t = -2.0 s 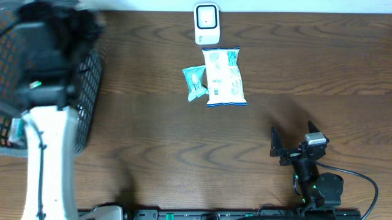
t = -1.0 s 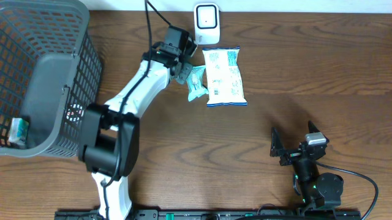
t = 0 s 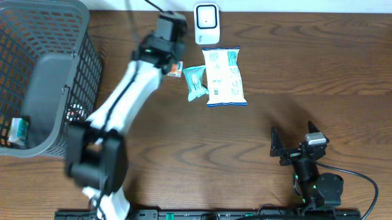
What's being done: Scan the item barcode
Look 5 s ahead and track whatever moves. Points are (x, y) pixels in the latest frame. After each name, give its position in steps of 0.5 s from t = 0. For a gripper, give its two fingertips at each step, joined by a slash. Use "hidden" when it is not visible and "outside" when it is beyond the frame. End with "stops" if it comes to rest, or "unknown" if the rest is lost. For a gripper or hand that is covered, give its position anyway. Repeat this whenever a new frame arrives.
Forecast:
teal tissue pack: (18, 131) (18, 131) hidden hidden hidden hidden hidden hidden hidden hidden (138, 24)
robot's left gripper: (155, 35)/(171, 41) (43, 27)/(67, 22) (1, 98)/(20, 87) (15, 116)/(35, 109) (6, 127)/(27, 121) (12, 129)/(32, 123) (10, 134)/(31, 127) (18, 133)/(29, 129) (31, 119)/(33, 118) (33, 23)/(35, 22) (125, 27)/(127, 26)

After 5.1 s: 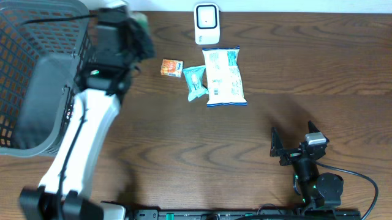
teal tissue pack: (138, 24) hidden hidden hidden (170, 87) stops
robot's left gripper: (141, 36)/(144, 35) (170, 70)/(172, 70) (179, 87)/(182, 86) (171, 86)/(184, 82) (150, 68)/(162, 63) (141, 47)/(154, 43) outside outside outside (16, 76)/(34, 53) (22, 99)/(34, 68)

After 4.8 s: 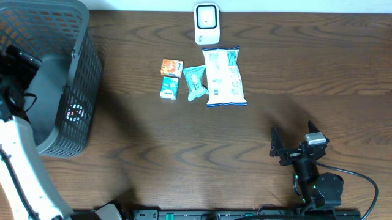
robot's left gripper: (10, 89)/(28, 59) (41, 113)/(49, 83) (64, 120)/(68, 92) (74, 127)/(78, 101) (76, 125)/(78, 102) (76, 122)/(78, 106) (66, 121)/(67, 105) (24, 91)/(21, 69) (48, 77)/(49, 55) (139, 63)/(155, 53) (139, 76)/(156, 76)

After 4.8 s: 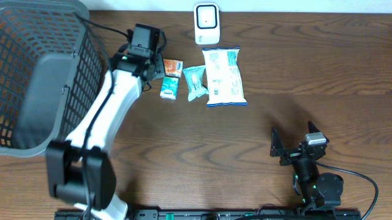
robot's left gripper: (138, 69)/(156, 67) (141, 80)/(157, 82) (135, 77)/(161, 80) (107, 74)/(143, 69) (90, 129)/(127, 118) (93, 139)/(128, 127) stops
robot's right gripper: (274, 128)/(306, 122) (274, 128)/(306, 122) (274, 128)/(306, 122) (274, 128)/(306, 122) (274, 128)/(306, 122) (274, 128)/(306, 122) (273, 128)/(304, 122) (270, 129)/(286, 122) (320, 143)/(336, 121) (357, 90)/outside (280, 8)/(314, 9)

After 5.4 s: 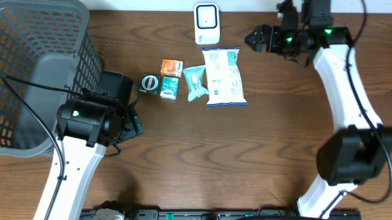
large white snack bag with blue edges: (224, 76) (224, 76) (224, 76) (231, 74) (247, 69) (266, 79) (266, 78) (263, 79) (259, 80) stops
robot's right gripper: (245, 41)/(269, 45) (227, 64)/(247, 72) (224, 74)/(241, 78) (226, 81)/(226, 81) (251, 63)/(251, 63) (260, 58)/(268, 58) (270, 63)/(293, 67) (265, 78)/(268, 79) (267, 71)/(267, 71) (237, 68)/(244, 66) (257, 54)/(280, 56)

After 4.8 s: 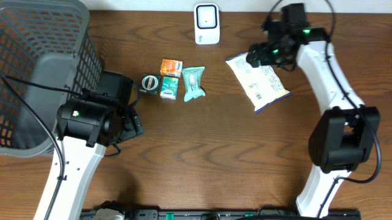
large white snack bag with blue edges: (258, 79) (258, 79) (252, 80) (273, 64) (253, 78) (227, 94) (217, 103) (227, 106) (242, 108) stops
robot's right gripper: (248, 59)/(271, 57) (251, 65)/(270, 69) (249, 72)/(249, 72) (267, 55)/(267, 55) (252, 72)/(252, 72) (213, 99)/(222, 93) (203, 84)/(213, 80) (214, 105)/(214, 105) (247, 98)/(247, 98) (242, 94)/(242, 94) (240, 108)/(240, 108)

